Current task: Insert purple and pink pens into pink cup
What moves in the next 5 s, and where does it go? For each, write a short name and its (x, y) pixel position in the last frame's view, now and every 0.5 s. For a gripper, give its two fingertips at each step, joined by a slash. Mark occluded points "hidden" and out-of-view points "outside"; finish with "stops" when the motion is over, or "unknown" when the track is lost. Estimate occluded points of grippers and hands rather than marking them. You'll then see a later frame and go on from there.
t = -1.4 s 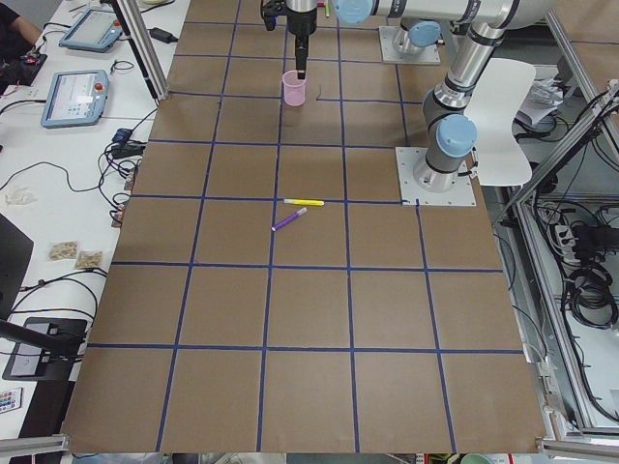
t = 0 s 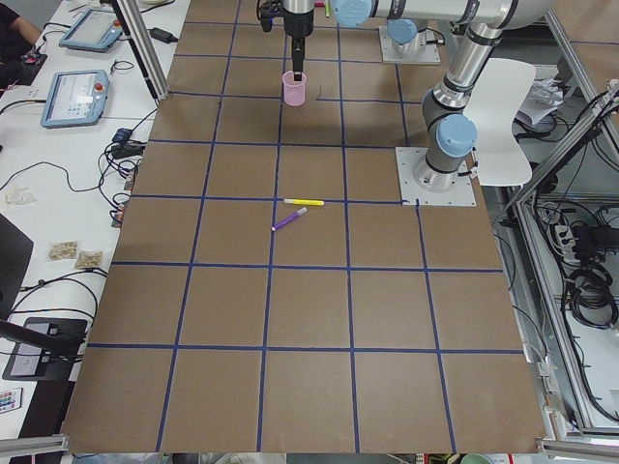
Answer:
pink pen: (311, 4) (311, 4) (311, 4) (311, 4) (311, 4) (311, 3) (309, 3) (304, 7) (298, 11) (308, 29) (320, 48)
left gripper: (298, 81)/(298, 76) (294, 112)/(296, 107) (291, 143)/(295, 137) (288, 168)/(294, 162) (287, 180)/(293, 174) (283, 198)/(289, 193) (277, 219)/(284, 214) (278, 227)/(284, 222) (278, 234)/(285, 229) stops
right gripper: outside outside outside outside outside (322, 5)/(322, 1) (321, 5)/(321, 1) (316, 10)/(316, 5) (312, 14)/(312, 9) (323, 30)/(321, 25) (336, 47)/(331, 43)

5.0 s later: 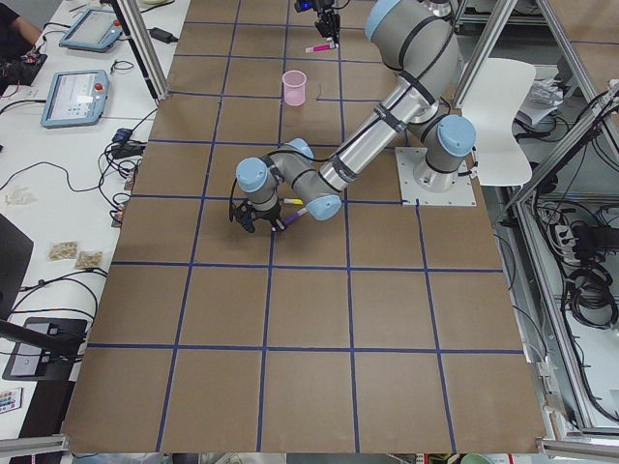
purple pen: (289, 219) (283, 207) (276, 194) (270, 181) (259, 144) (250, 108) (254, 76) (268, 68) (274, 68) (279, 69) (282, 72)
pink pen: (320, 48) hidden hidden hidden hidden hidden (295, 86) stops
left gripper: (277, 231)/(281, 227) (269, 217)/(274, 213) (262, 203)/(266, 198) (254, 188)/(258, 183) (244, 149)/(248, 143) (237, 110)/(239, 104) (242, 77)/(244, 71) (257, 68)/(260, 63) (265, 67)/(267, 62) (271, 68)/(273, 63) (274, 71)/(276, 66)
right gripper: (336, 47)/(331, 43) (326, 53)/(321, 49) (315, 59)/(311, 56) (306, 65)/(301, 63) outside outside outside outside outside outside outside

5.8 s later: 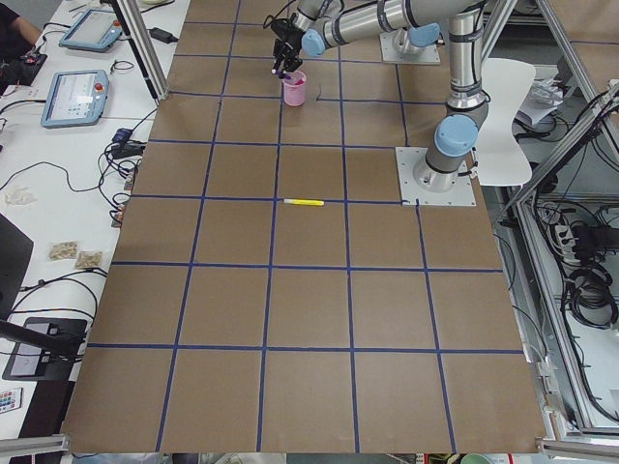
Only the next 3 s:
left gripper: (279, 76)/(280, 72) (274, 75)/(272, 64) (271, 75)/(266, 59) (276, 82)/(272, 69) (280, 88)/(278, 79) (286, 92)/(285, 85) (293, 91)/(292, 84)

